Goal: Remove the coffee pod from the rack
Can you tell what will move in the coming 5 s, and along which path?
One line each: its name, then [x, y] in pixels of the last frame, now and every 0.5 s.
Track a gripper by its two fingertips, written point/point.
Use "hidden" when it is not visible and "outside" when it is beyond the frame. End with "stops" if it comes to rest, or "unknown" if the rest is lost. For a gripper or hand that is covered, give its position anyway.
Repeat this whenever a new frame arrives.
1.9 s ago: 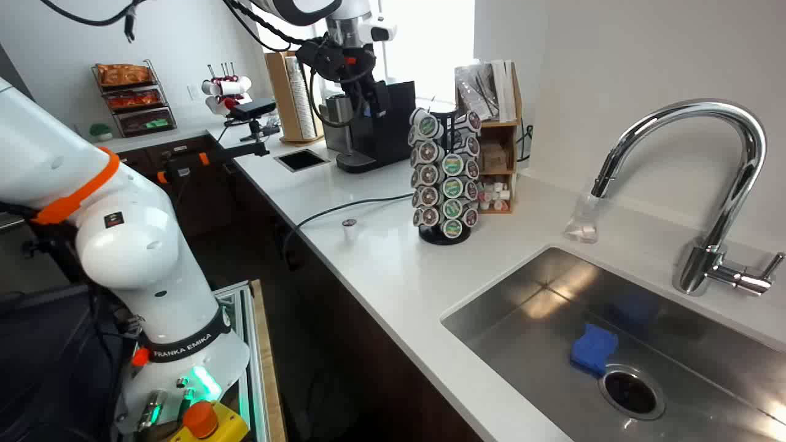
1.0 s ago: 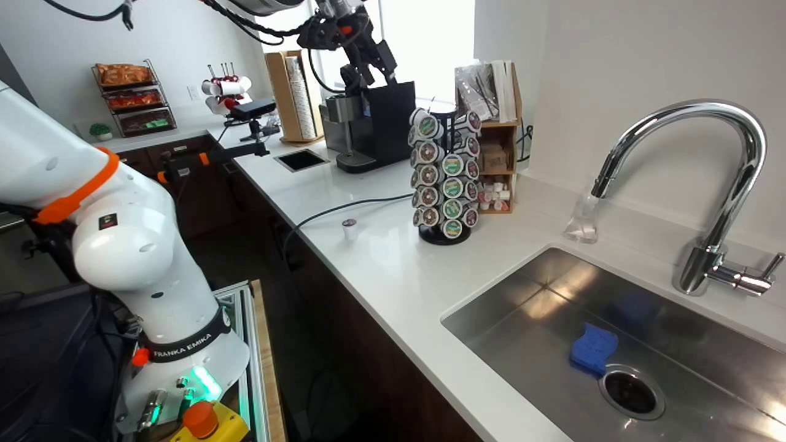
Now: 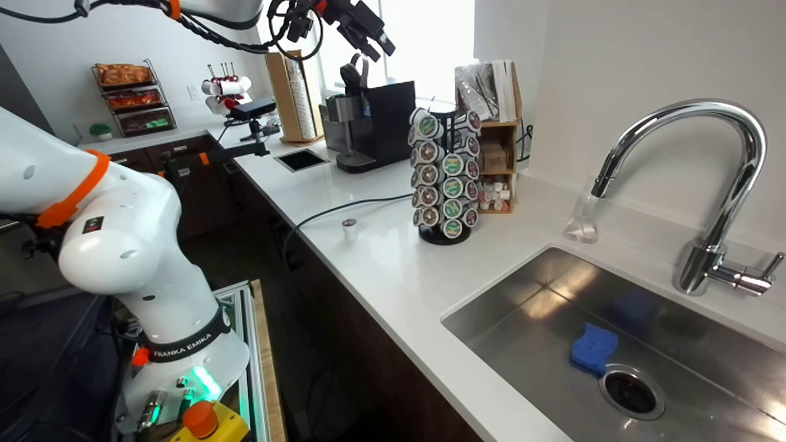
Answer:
gripper: [393, 52]/[380, 60] [393, 56]/[379, 63] [391, 95]/[379, 97] [402, 123]/[389, 123] [402, 130]/[390, 129] [404, 131]/[392, 129] [407, 135]/[396, 132] [409, 138]/[398, 135] [415, 138]/[404, 135] [419, 137]/[409, 136] [421, 137]/[410, 136]

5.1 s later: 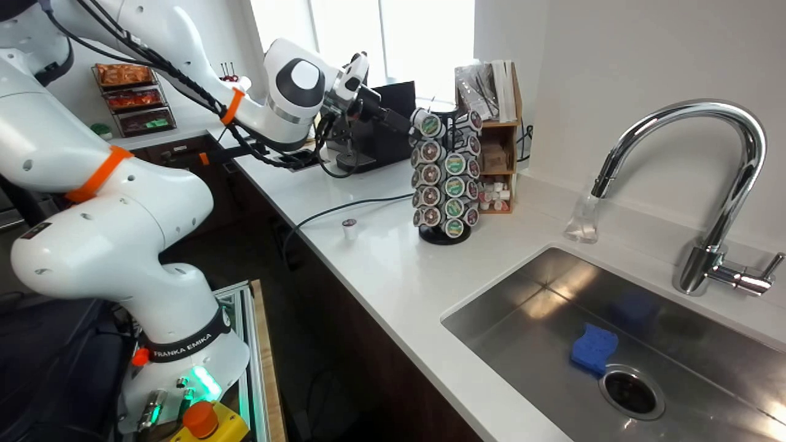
white coffee pod: [416, 136] [414, 135] [410, 133] [399, 133] [383, 137] [372, 151] [363, 162] [360, 171] [359, 193] [359, 218] [360, 229]
gripper: [421, 138]/[411, 136] [419, 136]/[412, 134] [413, 135]/[407, 132] [398, 133]/[392, 130] [381, 137]/[375, 132] [370, 157]/[363, 148] [364, 164]/[356, 154] [363, 165]/[356, 155] [357, 195]/[354, 184] [360, 219]/[360, 207] [360, 233]/[361, 221]

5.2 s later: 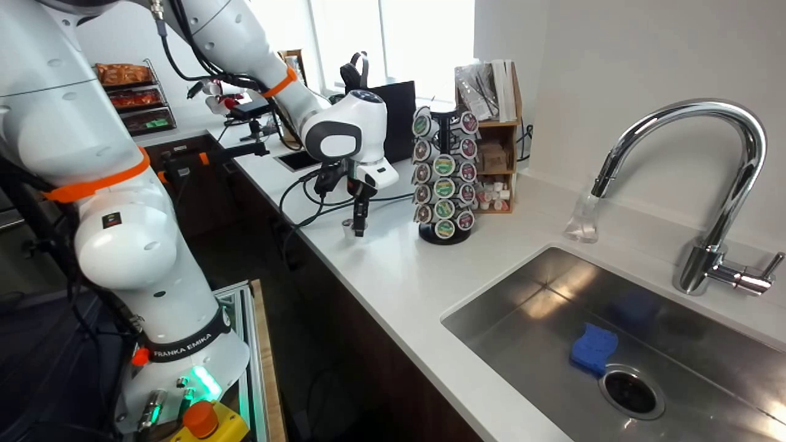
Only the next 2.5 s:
gripper: [360, 236]/[361, 224] [365, 237]/[366, 225] [365, 238]/[368, 221] [356, 217]/[354, 200] [334, 163]/[323, 157] unknown

